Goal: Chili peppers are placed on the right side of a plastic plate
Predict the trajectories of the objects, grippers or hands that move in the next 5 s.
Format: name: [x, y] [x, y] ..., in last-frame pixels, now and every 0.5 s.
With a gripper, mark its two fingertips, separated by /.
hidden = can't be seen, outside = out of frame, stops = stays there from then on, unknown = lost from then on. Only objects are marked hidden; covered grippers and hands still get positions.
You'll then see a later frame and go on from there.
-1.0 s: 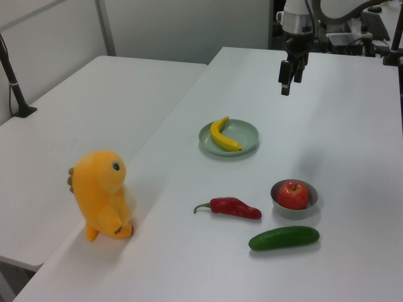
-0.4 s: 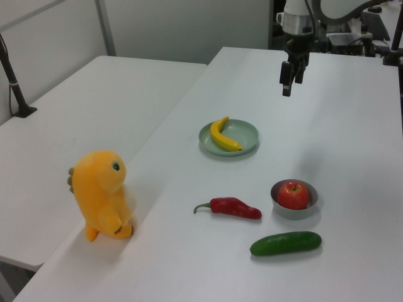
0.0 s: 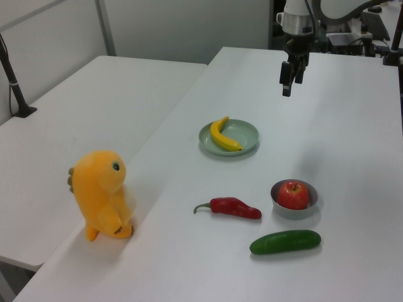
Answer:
red chili pepper: [232, 208] [232, 208] [232, 208] [232, 208] [232, 208] [232, 208] [232, 209] [229, 209] [227, 203] [221, 178] [217, 137]
gripper: [299, 84]/[287, 96] [298, 85]/[287, 97] [275, 110]/[263, 123] [257, 127]/[243, 140] [245, 160]/[230, 177] [243, 184]/[230, 204] [238, 194]/[227, 215] [235, 209]/[231, 218] [231, 202]/[227, 209] [226, 178]/[221, 184] [222, 137]/[217, 142]

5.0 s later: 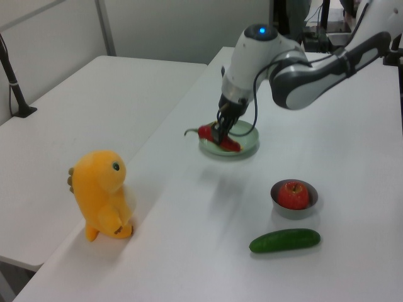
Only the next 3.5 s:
red chili pepper: [217, 137] [224, 117] [237, 104] [241, 109] [241, 115] [239, 117] stops
gripper: [222, 138]/[217, 143] [229, 117]/[224, 122] [243, 100]/[238, 106] [247, 107]/[243, 113] [243, 112]/[238, 118] [246, 102]/[234, 118] [262, 98]/[249, 113] [284, 74]/[271, 88]

